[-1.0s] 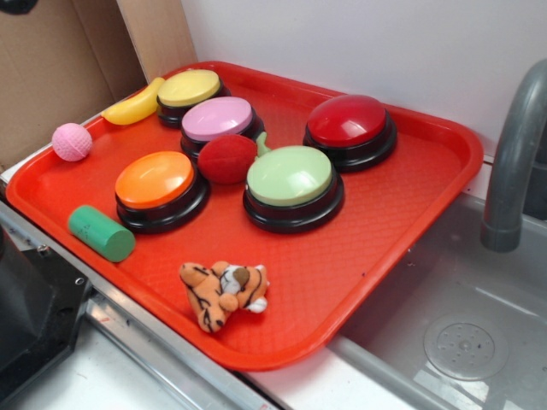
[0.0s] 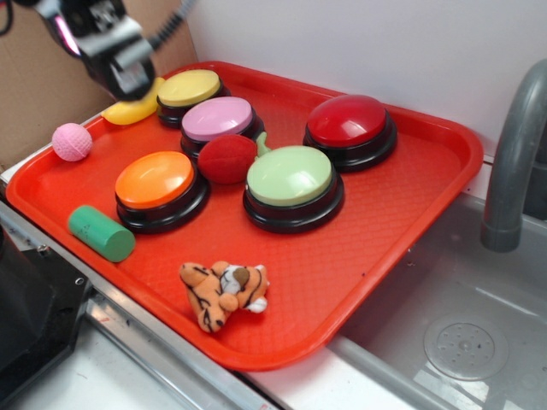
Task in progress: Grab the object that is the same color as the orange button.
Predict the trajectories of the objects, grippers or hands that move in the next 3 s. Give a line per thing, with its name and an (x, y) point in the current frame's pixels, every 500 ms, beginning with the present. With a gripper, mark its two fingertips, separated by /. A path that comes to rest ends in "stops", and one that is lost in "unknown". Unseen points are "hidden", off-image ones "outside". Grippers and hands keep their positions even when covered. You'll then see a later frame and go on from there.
orange plush tiger: (222, 293) (222, 293) (221, 294) (218, 297) (214, 276) (198, 205) (168, 126)
robot's right gripper: (103, 63)/(138, 95) (192, 199)/(229, 242) (218, 263)/(256, 317) (223, 287)/(259, 340) (222, 288)/(247, 324) (219, 207)/(247, 232) (156, 100)/(175, 114)

